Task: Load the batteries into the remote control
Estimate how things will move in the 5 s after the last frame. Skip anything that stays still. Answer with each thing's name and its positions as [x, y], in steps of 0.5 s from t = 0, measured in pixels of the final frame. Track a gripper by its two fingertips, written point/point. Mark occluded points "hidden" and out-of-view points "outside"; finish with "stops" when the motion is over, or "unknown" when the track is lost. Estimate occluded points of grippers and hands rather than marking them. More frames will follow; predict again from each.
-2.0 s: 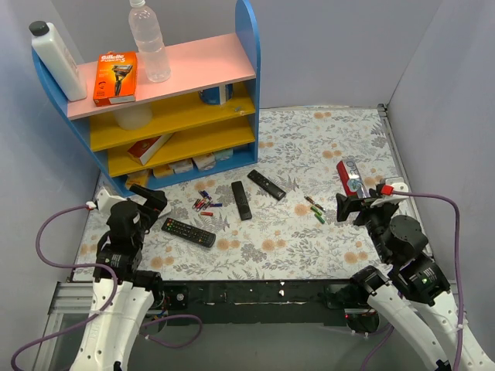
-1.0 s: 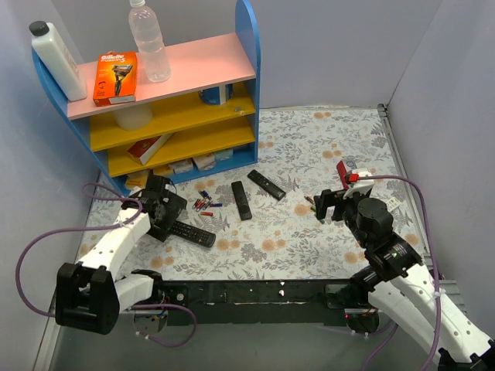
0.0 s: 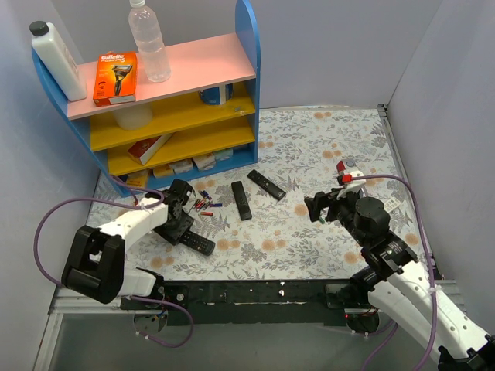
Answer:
large black remote control: [189, 239] [201, 218] [221, 191] [231, 179] [232, 178] [237, 180] [244, 181] [245, 182] [244, 185] [236, 189] [238, 189]
robot's left gripper: [177, 241]/[185, 231] [188, 211]/[196, 201] [218, 178]/[225, 175] [230, 168]/[235, 169] [234, 166]/[237, 169] [225, 166]/[237, 169] [234, 176]/[251, 170] [243, 181]/[255, 175] [248, 180]/[250, 178] [238, 186]/[240, 185] [241, 186]/[243, 185]
robot's right gripper: [305, 198]/[330, 190] [282, 220]/[298, 206] [257, 214]/[262, 203] [239, 205]/[239, 194] [233, 204]/[232, 198] [238, 193]/[246, 185] [246, 202]/[257, 195] [247, 202]/[258, 194] [242, 202]/[259, 190] [255, 191]/[276, 179] [242, 202]/[258, 182]

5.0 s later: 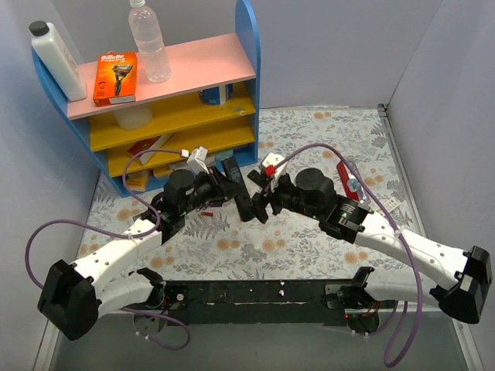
large black remote control: [238, 189] [246, 186] [247, 188] [246, 188] [246, 188] [247, 188] [247, 191] [246, 195] [246, 197] [240, 192] [230, 194]
robot's left gripper: [242, 186]/[244, 185] [250, 182]/[252, 183] [251, 185]/[253, 186] [250, 185]/[252, 185] [251, 186]/[254, 186] [251, 186]/[253, 186] [252, 185]/[254, 185] [251, 188]/[253, 188] [249, 197]/[251, 198] [242, 192]/[244, 193] [231, 188]/[233, 188]
robot's right gripper: [243, 204]/[258, 182] [249, 224]/[251, 196] [247, 223]/[247, 197] [248, 221]/[249, 199] [250, 222]/[250, 201] [250, 216]/[252, 194] [249, 218]/[250, 198] [249, 218]/[249, 202] [252, 230]/[252, 221] [253, 234]/[258, 218] [237, 217]/[255, 203]

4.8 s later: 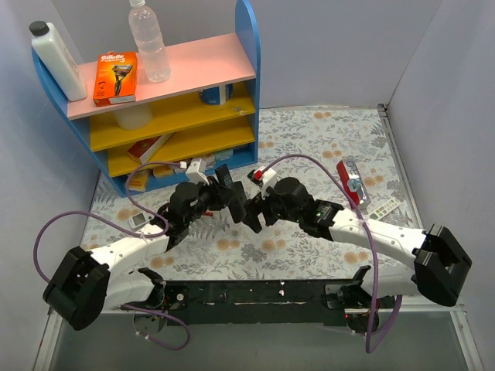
large black remote control: [230, 194] [230, 193] [229, 191] [227, 193] [224, 194] [216, 203] [220, 208] [221, 212] stops
small black battery cover: [237, 213] hidden hidden hidden hidden [232, 216] [235, 220] [234, 224] stops
robot's left gripper: [232, 191]/[234, 190] [231, 188]/[234, 187] [226, 185]/[241, 182] [220, 183]/[232, 179] [226, 185]/[228, 184] [218, 195]/[221, 194] [221, 200]/[224, 199] [222, 204]/[225, 203] stops
robot's right gripper: [243, 220]/[259, 205] [230, 214]/[245, 201] [234, 214]/[242, 205] [236, 213]/[242, 202] [235, 216]/[243, 203] [229, 204]/[248, 199] [231, 207]/[251, 207] [235, 216]/[252, 217] [233, 217]/[249, 218] stops

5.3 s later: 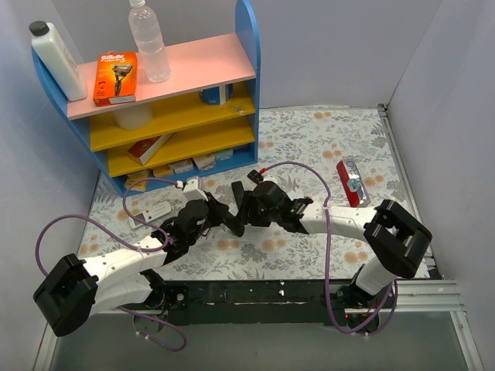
small black battery cover: [235, 226] [235, 226] [235, 226] [235, 226] [235, 226] [233, 224] [233, 223] [234, 223] hidden [258, 230] [263, 234]
robot's right gripper: [235, 219]/[247, 220] [235, 219]/[246, 220] [236, 215]/[247, 216] [234, 217]/[245, 218] [233, 217]/[244, 218] [231, 215]/[241, 215] [232, 214]/[241, 213] [235, 214]/[244, 213] [240, 214]/[249, 213] [255, 223]/[264, 222] [264, 224]/[274, 221]

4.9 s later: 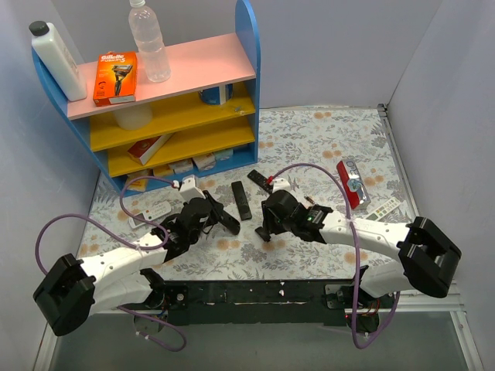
large black remote control: [219, 213] [217, 224] [220, 231] [222, 233] [223, 234] [223, 235] [225, 230] [231, 221] [239, 207] [239, 205] [240, 203]
green battery: hidden hidden [319, 219] [319, 219] [318, 220] [316, 219] [294, 209] [259, 210] [251, 216] [258, 208] [265, 201]
robot's left gripper: [217, 206]/[221, 204] [215, 215]/[219, 214] [220, 221]/[223, 220] [221, 223]/[225, 222] [222, 223]/[226, 223] [223, 224]/[226, 223] [225, 219]/[228, 218] [232, 209]/[234, 209] [241, 195]/[242, 195] [243, 190]/[244, 191] [244, 186]/[245, 186]
robot's right gripper: [263, 225]/[272, 222] [274, 227]/[290, 220] [311, 213]/[322, 211] [316, 219]/[322, 218] [314, 220]/[319, 219] [316, 217]/[316, 217] [292, 206]/[292, 206] [258, 211]/[258, 211] [251, 216]/[251, 216] [252, 212]/[252, 212] [254, 202]/[254, 202]

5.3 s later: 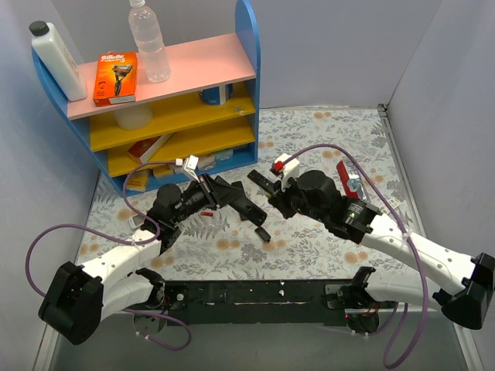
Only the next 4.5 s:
large black remote control: [240, 202] [236, 208] [234, 211] [232, 214] [232, 215] [231, 217] [234, 214] [241, 205] [246, 197] [247, 197]
green battery: [270, 196] hidden hidden [299, 231] stops
green battery: hidden hidden hidden [316, 210] [314, 211] [313, 211] [301, 210] [277, 205] [256, 202] [257, 203]
robot's left gripper: [240, 190]/[242, 189] [235, 201]/[237, 200] [233, 202]/[235, 202] [232, 203]/[234, 203] [232, 206]/[234, 205] [232, 207]/[235, 206] [235, 204]/[237, 204] [245, 189]/[246, 189] [247, 184]/[248, 184] [247, 182]/[248, 182]
robot's right gripper: [271, 198]/[271, 198] [299, 223]/[299, 223] [297, 229]/[301, 227] [300, 211]/[307, 208] [310, 211]/[315, 208] [311, 210]/[312, 209] [303, 198]/[303, 198] [266, 190]/[266, 190] [256, 199]/[256, 199] [257, 203]/[257, 203]

